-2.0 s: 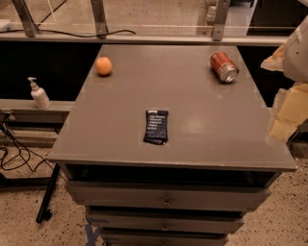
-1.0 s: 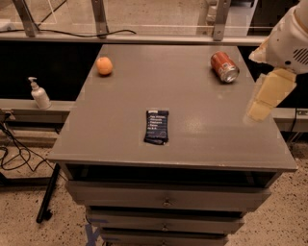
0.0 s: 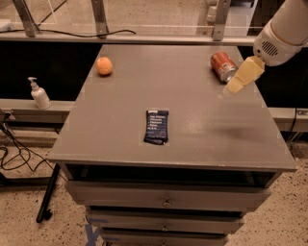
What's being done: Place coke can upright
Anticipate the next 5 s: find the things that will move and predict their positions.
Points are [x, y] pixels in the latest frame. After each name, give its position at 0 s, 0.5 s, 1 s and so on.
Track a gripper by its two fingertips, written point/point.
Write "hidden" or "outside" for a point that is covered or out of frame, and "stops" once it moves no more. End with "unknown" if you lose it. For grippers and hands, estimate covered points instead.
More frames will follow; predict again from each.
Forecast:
robot gripper: [223, 94]/[257, 54] [223, 93]/[258, 55] [219, 88]/[261, 61] [208, 75]/[260, 67] [203, 65]/[255, 67] [201, 57]/[251, 62] [198, 56]/[245, 61] [195, 61]/[241, 61] [193, 63]/[238, 61] [194, 64]/[235, 61] [199, 67]/[228, 62]

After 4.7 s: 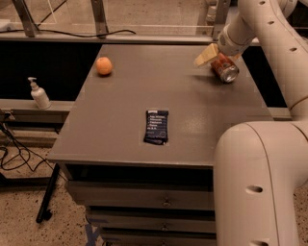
red coke can: [224, 67] [221, 68] [225, 64] [233, 56] [236, 50] [234, 46] [231, 45] [230, 43] [229, 43] [224, 49] [222, 52]
robot gripper: [195, 65]/[233, 62] [201, 68]/[226, 63] [209, 63]/[228, 58] [217, 52]/[235, 49] [220, 43]/[236, 43] [220, 37]/[234, 40] [217, 34]/[231, 38] [217, 33]/[231, 36] [218, 32]/[231, 34] [214, 39]/[227, 38] [212, 43]/[226, 40]

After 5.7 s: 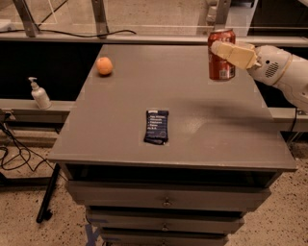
red coke can: [222, 55] [227, 58] [229, 60] [230, 61] [237, 66] [244, 76] [243, 83] [242, 88] [243, 88] [246, 88] [246, 90]
robot gripper: [212, 47]/[226, 42] [218, 54]/[230, 46] [219, 58]/[231, 46] [221, 61]/[232, 46] [229, 68]/[239, 51] [236, 79]/[245, 61] [235, 86]/[244, 69] [235, 90]/[244, 73] [237, 90]/[245, 73] [240, 92]/[248, 71] [242, 100]/[248, 66]

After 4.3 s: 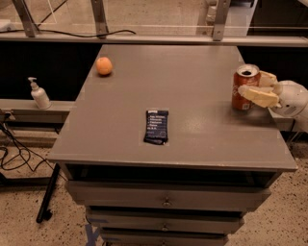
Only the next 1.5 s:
red coke can: [245, 87] [246, 89] [259, 92] [256, 92]
robot gripper: [239, 90]/[248, 73] [241, 98]/[248, 68] [248, 111]/[253, 64] [257, 104]/[266, 53]

